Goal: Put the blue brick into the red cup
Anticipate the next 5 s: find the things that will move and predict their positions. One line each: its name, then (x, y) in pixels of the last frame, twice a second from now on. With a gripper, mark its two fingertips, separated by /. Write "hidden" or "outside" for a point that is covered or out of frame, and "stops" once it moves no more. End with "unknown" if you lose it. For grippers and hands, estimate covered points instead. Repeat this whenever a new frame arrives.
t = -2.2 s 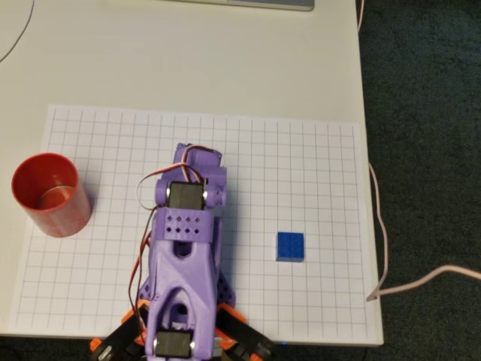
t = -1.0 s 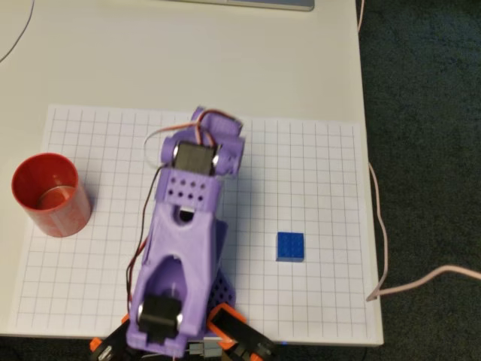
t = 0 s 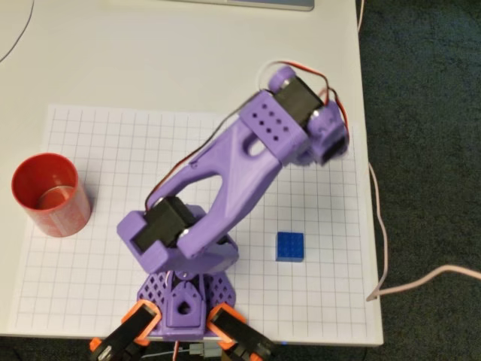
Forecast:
blue brick: (290, 247) (290, 247) (290, 247) (290, 247) (290, 247) (289, 247) (286, 248) (304, 247) hidden hidden hidden
gripper: (310, 161)/(310, 161) (312, 223)/(313, 223) (295, 235)/(295, 235) (281, 241)/(294, 244) (275, 236)/(339, 249) (270, 244)/(332, 260) (269, 250)/(292, 256) (290, 249)/(309, 254) (363, 159)/(382, 150) (198, 71)/(204, 51) (32, 134)/(23, 111)

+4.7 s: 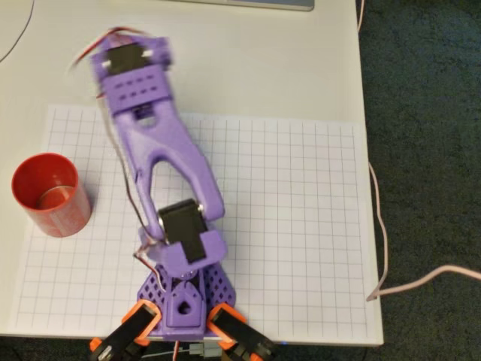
blue brick: hidden hidden (35, 170) (46, 184) (58, 199) stops
gripper: (117, 80)/(117, 59) (26, 158)/(15, 134) (49, 183)/(38, 160) (50, 191)/(14, 119) (54, 189)/(41, 159) (54, 148)/(54, 148) (193, 14)/(193, 14) (184, 65)/(184, 65) (186, 151)/(186, 151) (186, 168)/(186, 168) (186, 168)/(186, 168)

